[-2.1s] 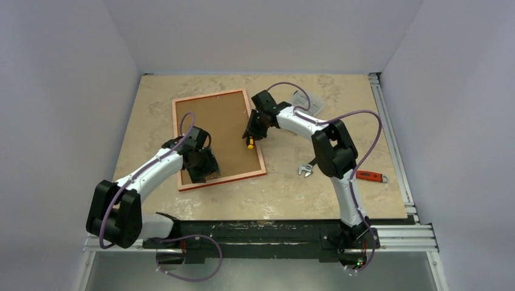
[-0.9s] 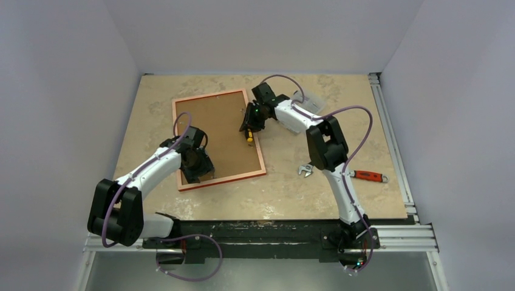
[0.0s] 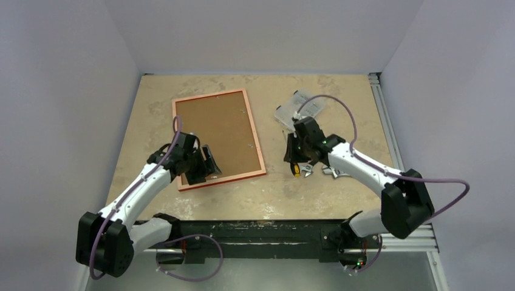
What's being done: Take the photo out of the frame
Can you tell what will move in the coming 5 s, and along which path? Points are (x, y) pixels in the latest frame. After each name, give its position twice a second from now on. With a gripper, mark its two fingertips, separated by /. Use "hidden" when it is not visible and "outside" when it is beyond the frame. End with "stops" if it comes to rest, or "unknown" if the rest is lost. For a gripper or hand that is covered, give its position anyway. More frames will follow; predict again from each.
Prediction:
red picture frame: (216, 137) (216, 137) (216, 137) (219, 136) (233, 135) (214, 143) (209, 144) (209, 144) (209, 144) (215, 152) (216, 158)
brown backing board: (216, 137) (216, 137) (216, 137) (219, 136) (233, 135) (214, 143) (209, 144) (209, 144) (209, 144) (215, 152) (216, 158)
yellow and black screwdriver: (291, 154) (300, 161) (308, 166) (307, 168) (307, 168) (306, 169) (306, 169) (305, 169) (304, 170) (299, 169) (283, 161)
clear plastic parts box: (299, 111) (299, 111) (299, 111) (300, 111) (306, 113) (312, 116) stops
robot's left gripper: (206, 180)/(220, 173) (219, 198)/(230, 183) (226, 194)/(232, 178) (230, 186)/(233, 176) (216, 180)/(217, 178) (171, 176)/(173, 174) (169, 175)/(178, 166) (229, 150)/(240, 148) (245, 158)/(256, 159) (248, 175)/(257, 177) (245, 176)/(254, 177)
robot's right gripper: (286, 159)/(290, 159) (295, 162)/(299, 162) (302, 170)/(306, 170) (301, 173)/(305, 173) (301, 173)/(305, 173) (300, 174)/(304, 174) (300, 174)/(304, 174) (298, 175)/(302, 175) (298, 174)/(302, 175) (296, 177)/(300, 177) (276, 162)/(279, 162)

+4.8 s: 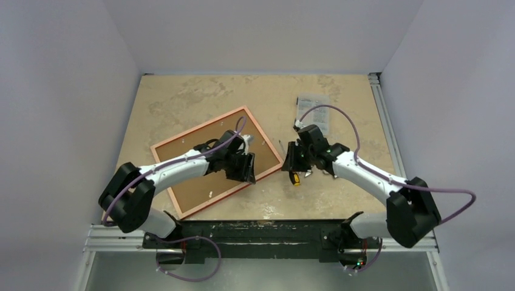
yellow and black screwdriver: (289, 164) (270, 154) (271, 159) (272, 159) (272, 159) (271, 158) (287, 149) (326, 137) (348, 138) stops
robot's left gripper: (245, 180)/(255, 182) (239, 178)/(244, 177) (242, 183)/(246, 183) (243, 183)/(247, 183) (243, 183)/(247, 183) (243, 183)/(247, 183) (238, 184)/(244, 184) (239, 135)/(247, 135) (229, 132)/(239, 134) stops
robot's right gripper: (283, 169)/(287, 169) (265, 160)/(269, 161) (267, 166)/(271, 167) (270, 167)/(274, 168) (269, 166)/(273, 167) (268, 165)/(272, 165) (270, 153)/(274, 153) (342, 143)/(346, 144) (350, 145)/(354, 146) (347, 144)/(354, 145) (345, 143)/(356, 145)

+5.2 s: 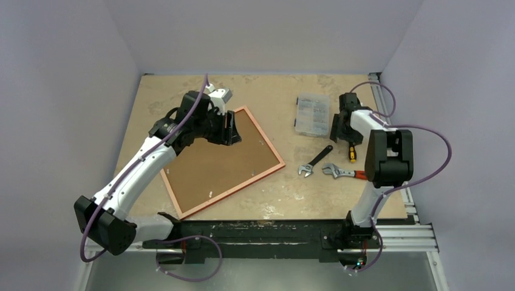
red picture frame: (216, 158) (216, 158) (216, 158) (216, 158) (216, 157) (214, 158) (220, 157) (228, 154) stops
brown backing board: (216, 158) (216, 158) (216, 158) (216, 158) (216, 157) (214, 158) (220, 157) (228, 154) stops
robot's left gripper: (230, 137)/(241, 139) (236, 138)/(249, 142) (239, 139)/(251, 142) (242, 141)/(254, 145) (244, 142)/(255, 146) (246, 142)/(257, 148) (250, 144)/(263, 154) (257, 166)/(268, 182) (250, 168)/(261, 182) (250, 167)/(254, 173) (248, 164)/(250, 168)
robot's right gripper: (338, 141)/(355, 144) (297, 151)/(317, 159) (275, 164)/(290, 178) (271, 166)/(283, 178) (269, 165)/(275, 172) (269, 166)/(270, 167) (276, 155)/(278, 157) (286, 155)/(287, 157) (287, 155)/(289, 157) (289, 155)/(290, 157) (290, 121)/(310, 135)

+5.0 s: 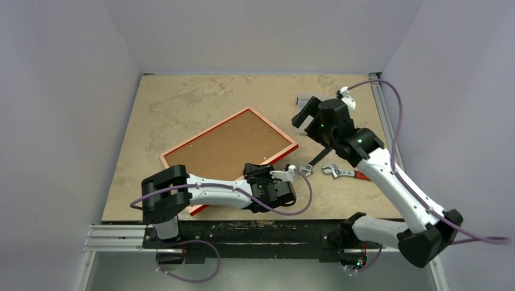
red picture frame: (225, 154) (229, 153) (226, 148) (221, 140) (231, 131) (247, 126) (252, 126) (253, 128) (254, 136) (254, 142) (254, 142)
sunset photo: hidden hidden hidden (222, 140) (231, 131) (247, 126) (252, 126) (253, 128) (254, 136) (255, 142) (255, 142)
clear cover sheet: hidden hidden hidden (222, 140) (231, 131) (247, 126) (252, 126) (253, 128) (254, 136) (254, 142) (254, 142)
robot's left gripper: (248, 164)/(250, 168) (251, 152)/(254, 158) (238, 135)/(242, 140) (229, 107)/(234, 109) (223, 99)/(228, 99) (228, 102)/(231, 100) (229, 107)/(232, 105) (228, 109)/(231, 107) (208, 117)/(224, 106) (207, 103)/(222, 94) (220, 105)/(233, 97)
robot's right gripper: (295, 119)/(316, 133) (332, 146)/(358, 157) (328, 153)/(354, 163) (327, 154)/(353, 164) (327, 154)/(353, 164) (327, 154)/(352, 164) (327, 154)/(352, 164) (327, 154)/(352, 164) (315, 158)/(340, 164) (296, 170)/(310, 173) (291, 180)/(302, 180)

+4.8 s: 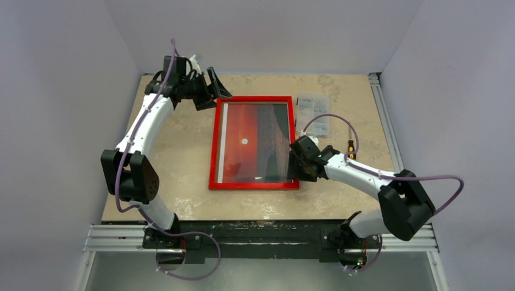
red picture frame: (254, 142) (254, 142) (253, 138) (245, 131) (207, 134) (179, 135) (171, 130) (167, 135) stops
robot's left gripper: (218, 105)/(231, 96) (220, 105)/(233, 97) (220, 105)/(233, 97) (218, 103)/(231, 95) (204, 96)/(217, 87) (193, 92)/(205, 83) (188, 90)/(200, 80) (187, 90)/(199, 80) (195, 91)/(206, 82) (257, 125)/(269, 119) (268, 143)/(280, 138)
robot's right gripper: (290, 177)/(303, 178) (294, 177)/(299, 177) (295, 170)/(300, 170) (288, 160)/(293, 160) (251, 156)/(255, 156) (217, 161)/(222, 161) (204, 160)/(209, 161) (190, 162)/(204, 163) (229, 160)/(246, 159) (287, 184)/(303, 188) (291, 184)/(297, 187)

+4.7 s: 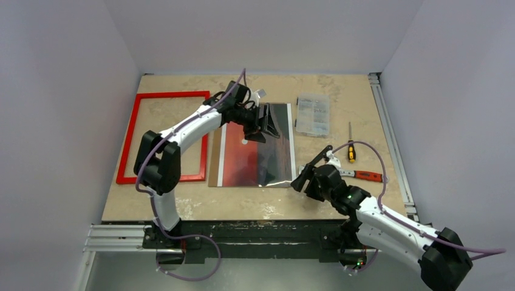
robot's left gripper: (266, 141)/(279, 136) (267, 141)/(280, 137) (267, 142)/(280, 138) (267, 142)/(280, 138) (264, 142)/(278, 141) (254, 169)/(270, 180) (278, 172)/(287, 188) (283, 170)/(286, 178) (284, 171)/(284, 171) stops
robot's right gripper: (292, 184)/(306, 190) (290, 184)/(296, 187) (292, 185)/(297, 187) (291, 181)/(296, 183) (289, 181)/(290, 182) (289, 180)/(289, 180) (290, 180)/(290, 180) (290, 179)/(290, 179) (293, 174)/(307, 181) (301, 171)/(315, 180) (295, 178)/(301, 183)

